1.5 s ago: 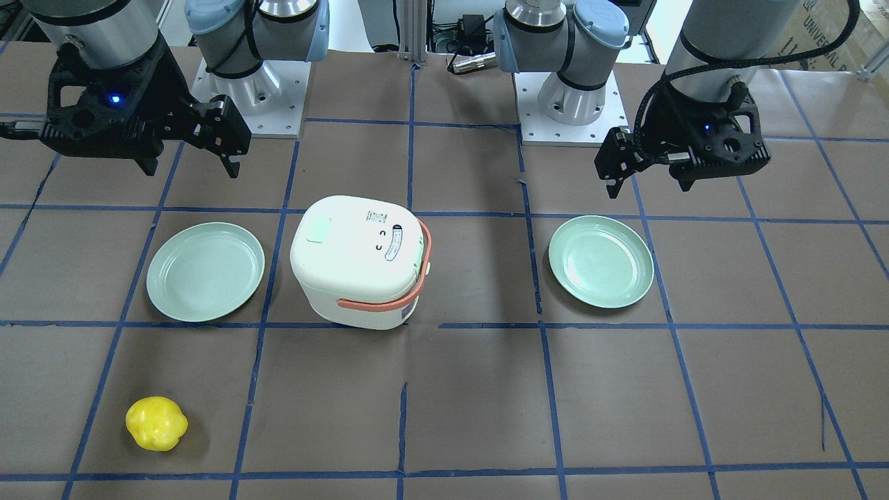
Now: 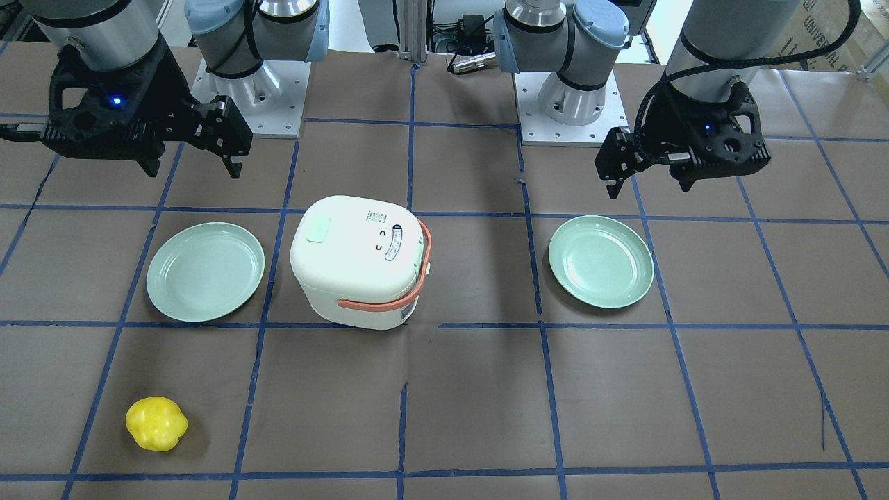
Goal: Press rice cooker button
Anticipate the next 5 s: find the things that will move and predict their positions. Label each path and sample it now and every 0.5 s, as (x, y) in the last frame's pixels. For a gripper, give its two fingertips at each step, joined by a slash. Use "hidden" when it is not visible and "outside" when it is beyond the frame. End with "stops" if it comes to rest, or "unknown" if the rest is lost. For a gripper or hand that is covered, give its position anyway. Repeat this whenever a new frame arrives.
robot's right gripper: (234, 173)/(158, 170) (235, 172)/(159, 169) (239, 170)/(164, 168) (275, 171)/(228, 172) (302, 193)/(302, 193) (311, 215)/(310, 215) (315, 217)/(315, 217) (317, 220)/(317, 220) stops

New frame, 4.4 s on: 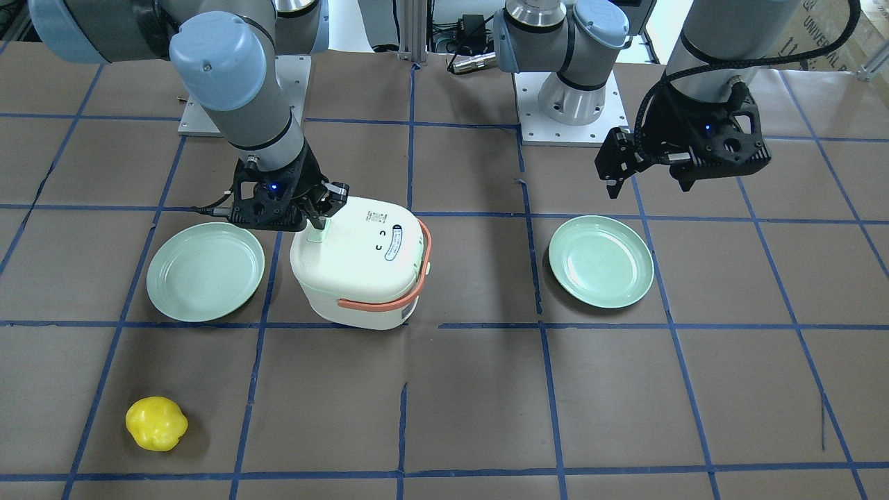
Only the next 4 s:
white rice cooker lid: (356, 246) (356, 243) (356, 240) (365, 235) (383, 227) (401, 219) stops
robot's right gripper: (320, 224)/(320, 224) (320, 225)/(320, 225) (320, 230)/(316, 229) (317, 227)/(266, 225) (244, 211)/(181, 207) (217, 184)/(136, 184) (230, 175)/(152, 175) stops

